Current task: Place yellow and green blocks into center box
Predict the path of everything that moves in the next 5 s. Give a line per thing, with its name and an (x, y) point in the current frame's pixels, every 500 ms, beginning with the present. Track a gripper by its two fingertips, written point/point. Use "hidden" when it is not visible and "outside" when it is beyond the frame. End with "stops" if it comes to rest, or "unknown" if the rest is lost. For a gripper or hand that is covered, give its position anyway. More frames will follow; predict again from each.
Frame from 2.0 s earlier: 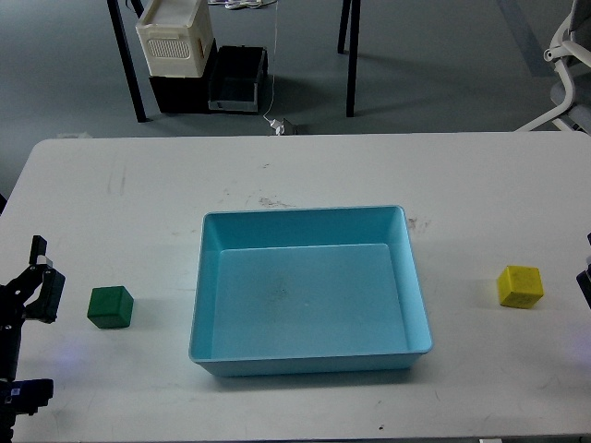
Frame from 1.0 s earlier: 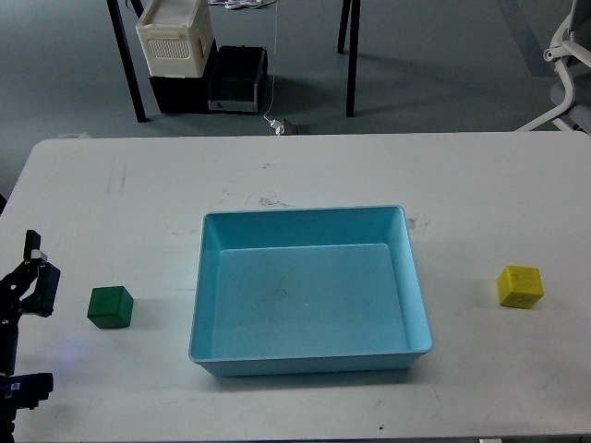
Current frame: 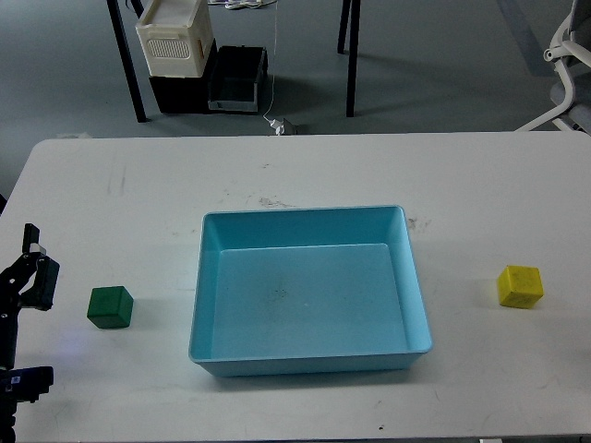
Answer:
yellow block: (520, 287) (520, 287) (520, 287) (520, 287) (520, 287) (520, 287) (520, 287) (518, 284) (489, 254) (370, 225) (330, 279)
left gripper: (32, 226)/(0, 230) (36, 223)/(0, 227) (42, 221)/(0, 225) (44, 223)/(0, 226) (46, 222)/(0, 226) (49, 225)/(0, 229) (52, 228)/(0, 232) (61, 229)/(0, 233) (67, 231)/(0, 235) (61, 232)/(0, 235) (58, 232)/(0, 235)
right gripper: outside outside (547, 224)/(522, 168) (551, 242)/(522, 215) (553, 256)/(526, 246) (531, 271)/(504, 259) (515, 285)/(491, 273) (505, 289)/(492, 281) (478, 261)/(466, 256) (361, 228)/(349, 229) (325, 250)/(305, 252)

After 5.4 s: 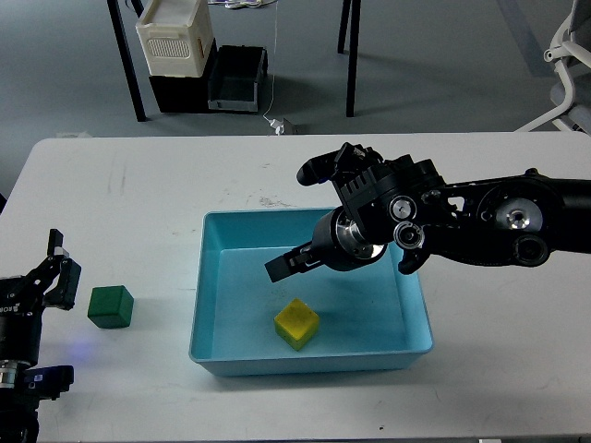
left gripper: (56, 232)/(0, 235) (60, 230)/(0, 234) (63, 226)/(0, 229) (63, 223)/(0, 227) (61, 222)/(0, 225) (51, 213)/(0, 216) (15, 177)/(0, 181) outside outside (131, 41)/(98, 0) (143, 129)/(176, 100)
right gripper: (295, 269)/(269, 271) (343, 137)/(296, 110) (404, 29)/(412, 20) (459, 54)/(495, 50) (513, 129)/(555, 119) (552, 198)/(589, 188) (560, 212)/(589, 204) (569, 219)/(589, 211) (573, 217)/(589, 210) stops

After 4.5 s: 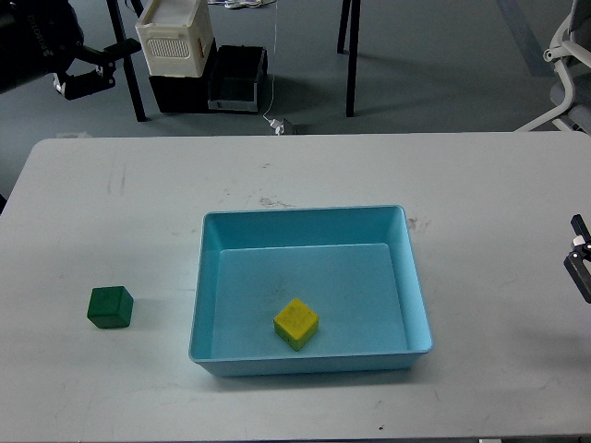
green block: (111, 307) (111, 307) (111, 307) (111, 307) (111, 307) (108, 308) (96, 303) (152, 217) (272, 206) (306, 266) (321, 308)
left gripper: (138, 43)/(109, 0) (144, 138)/(183, 110) (120, 219)/(143, 213) (117, 267)/(138, 260) (117, 291)/(139, 282) (115, 303)/(130, 289) (105, 303)/(116, 289) (160, 219)/(169, 205) (280, 212)/(293, 198) (313, 274)/(330, 265) (326, 298)/(346, 296)
right gripper: (575, 217)/(589, 209) (574, 220)/(589, 213) (574, 225)/(589, 218) (573, 234)/(589, 227) (573, 237)/(589, 230) (573, 238)/(589, 230) (573, 238)/(589, 231) (573, 238)/(589, 231) (573, 241)/(589, 234) (573, 246)/(589, 239) (573, 252)/(589, 244)

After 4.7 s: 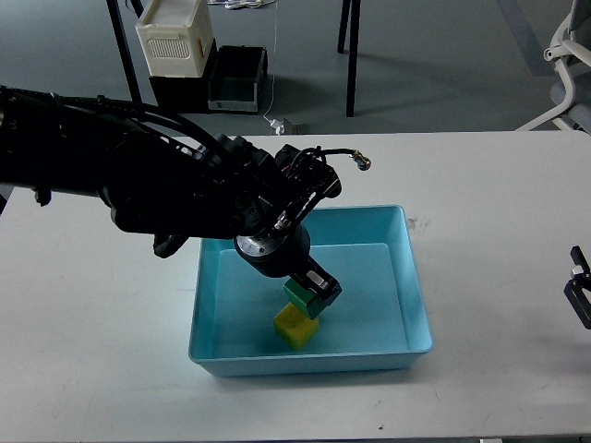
green block: (309, 295) (329, 317) (348, 338) stops
left gripper: (318, 302)/(335, 295) (332, 296)/(353, 297) (348, 280)/(374, 286) (370, 113)/(429, 81) (314, 25)/(288, 0) (167, 0)/(115, 0) (20, 25)/(0, 27) (0, 100)/(0, 106) (13, 183)/(0, 188) (70, 217)/(19, 221) (105, 220)/(33, 223)
right gripper: (575, 248)/(589, 241) (572, 254)/(589, 247) (569, 260)/(589, 253) (568, 255)/(589, 248) (569, 240)/(589, 233) (573, 223)/(589, 216) (577, 213)/(589, 206) outside (582, 208)/(589, 200) (572, 215)/(589, 207) (567, 220)/(589, 212)

